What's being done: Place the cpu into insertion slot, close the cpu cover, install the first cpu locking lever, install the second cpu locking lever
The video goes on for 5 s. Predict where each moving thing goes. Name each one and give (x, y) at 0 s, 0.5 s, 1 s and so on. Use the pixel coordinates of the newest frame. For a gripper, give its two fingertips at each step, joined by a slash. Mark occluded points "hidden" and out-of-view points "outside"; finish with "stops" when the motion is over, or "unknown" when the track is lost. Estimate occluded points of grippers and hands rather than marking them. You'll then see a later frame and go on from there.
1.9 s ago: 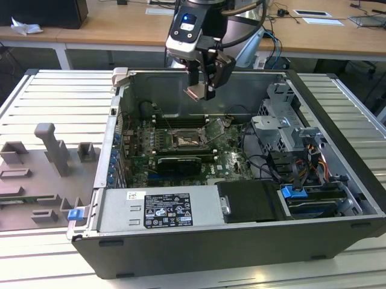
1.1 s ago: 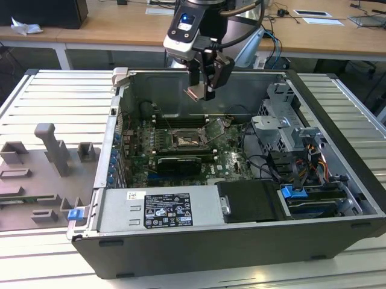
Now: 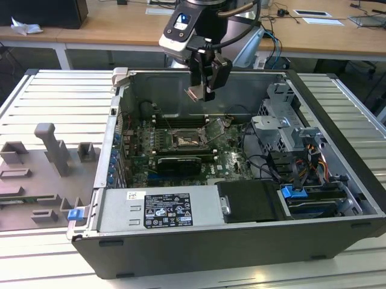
silver cpu chip: (198, 92) (198, 93) (198, 94) (198, 94) (198, 95) (198, 96) (198, 97) stops
gripper: (208, 101)/(197, 89) (208, 102)/(197, 89) (207, 103)/(197, 90) (207, 103)/(197, 91) (207, 104)/(198, 92) (207, 106)/(198, 93) (206, 107)/(198, 94) stops

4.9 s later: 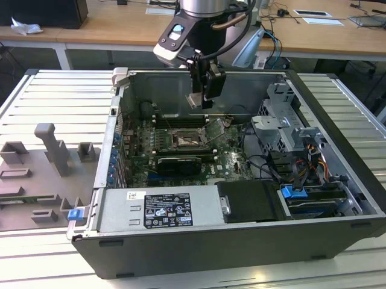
silver cpu chip: (198, 100) (198, 101) (198, 101) (198, 102) (198, 103) (198, 103) (198, 104) (197, 105) stops
gripper: (206, 109)/(198, 96) (206, 110)/(198, 97) (206, 110)/(198, 97) (206, 111)/(198, 98) (206, 112)/(198, 99) (206, 112)/(198, 99) (205, 113)/(198, 100) (205, 114)/(198, 101) stops

